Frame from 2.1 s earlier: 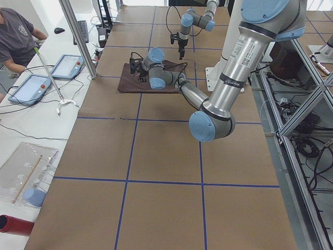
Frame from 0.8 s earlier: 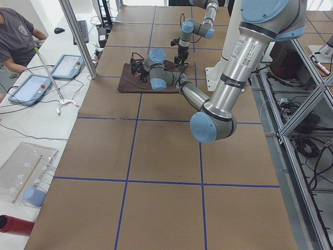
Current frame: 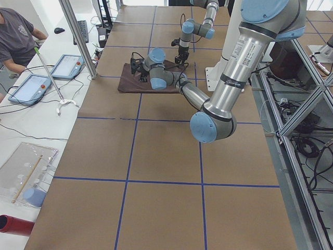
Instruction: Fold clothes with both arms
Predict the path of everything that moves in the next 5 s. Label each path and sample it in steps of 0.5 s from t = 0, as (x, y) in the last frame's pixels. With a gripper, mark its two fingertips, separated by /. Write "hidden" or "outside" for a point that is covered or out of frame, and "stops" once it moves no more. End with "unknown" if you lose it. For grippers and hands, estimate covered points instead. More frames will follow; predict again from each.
dark brown shirt: (152, 77) (152, 77) (152, 77) (152, 77) (153, 76) (155, 76) (156, 76) (157, 75) (157, 75) (158, 75) (161, 73)
robot's left gripper: (140, 80)/(139, 72) (140, 80)/(139, 72) (140, 80)/(140, 72) (141, 81)/(141, 73) (153, 83)/(151, 75) (179, 89)/(176, 83) (188, 91)/(186, 86) (189, 91)/(187, 86) (188, 89)/(187, 87) (188, 83)/(188, 83) (193, 71)/(193, 71)
robot's right gripper: (178, 67)/(182, 65) (178, 67)/(182, 65) (179, 68)/(182, 66) (181, 67)/(181, 67) (182, 63)/(183, 63) (183, 62)/(183, 62) (183, 62)/(184, 62) (183, 62)/(183, 62) (183, 62)/(183, 62) (185, 60)/(185, 60) (192, 52)/(193, 52)

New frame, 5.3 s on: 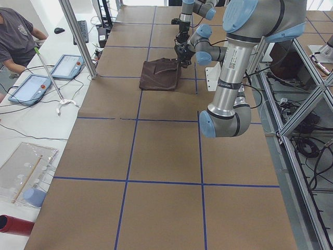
dark brown shirt: (163, 72) (159, 73) (157, 74) (155, 75) stops
robot's left gripper: (179, 63)/(179, 63) (158, 69)/(158, 69) (144, 77)/(144, 77) (133, 81)/(132, 75) (138, 85)/(139, 74) (149, 82)/(148, 78) (152, 84)/(152, 84) (148, 85)/(148, 85) (131, 82)/(131, 82) (121, 76)/(121, 76) (141, 74)/(141, 74)
robot's right gripper: (181, 49)/(181, 49) (164, 51)/(165, 51) (154, 56)/(155, 56) (138, 55)/(145, 53) (137, 49)/(145, 47) (138, 47)/(146, 46) (139, 47)/(147, 46) (139, 47)/(147, 46) (140, 48)/(148, 46) stops

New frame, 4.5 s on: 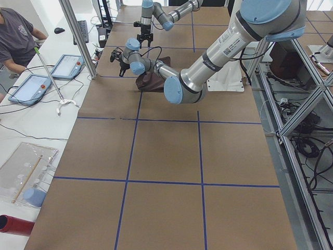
robot's left gripper: (121, 76)/(122, 76) (142, 74)/(142, 74) (150, 76)/(150, 76) (149, 77)/(149, 77) (132, 74)/(132, 74) (122, 68)/(122, 68) (125, 73)/(125, 73) (127, 81)/(129, 77) (129, 84)/(133, 73) stops
robot's right gripper: (141, 49)/(149, 47) (142, 49)/(150, 48) (142, 48)/(150, 47) (142, 48)/(150, 47) (143, 49)/(151, 47) (146, 53)/(154, 52) (152, 64)/(159, 63) (157, 70)/(158, 70) (156, 75)/(156, 75) (152, 75)/(152, 75) (148, 74)/(148, 74)

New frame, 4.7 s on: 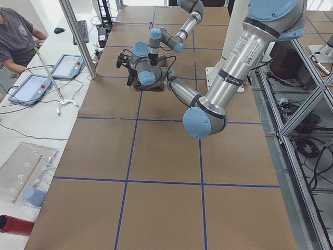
robot's left gripper: (129, 85)/(133, 73) (129, 85)/(133, 74) (129, 86)/(133, 74) (129, 85)/(133, 74) (129, 85)/(133, 74) (133, 96)/(137, 84) (129, 123)/(136, 111) (125, 152)/(134, 137) (148, 169)/(152, 151) (150, 168)/(154, 150) (148, 166)/(152, 148)
robot's right gripper: (151, 75)/(151, 75) (148, 73)/(148, 73) (145, 73)/(145, 73) (134, 68)/(134, 68) (124, 59)/(124, 59) (129, 44)/(129, 44) (142, 20)/(142, 20) (157, 12)/(157, 12) (166, 4)/(166, 3) (167, 4)/(167, 0) (167, 4)/outside

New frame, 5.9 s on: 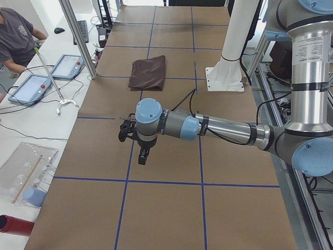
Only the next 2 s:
robot's left gripper: (143, 161)/(149, 144) (143, 163)/(149, 145) (145, 168)/(150, 150) (144, 173)/(149, 156) (143, 178)/(147, 161)

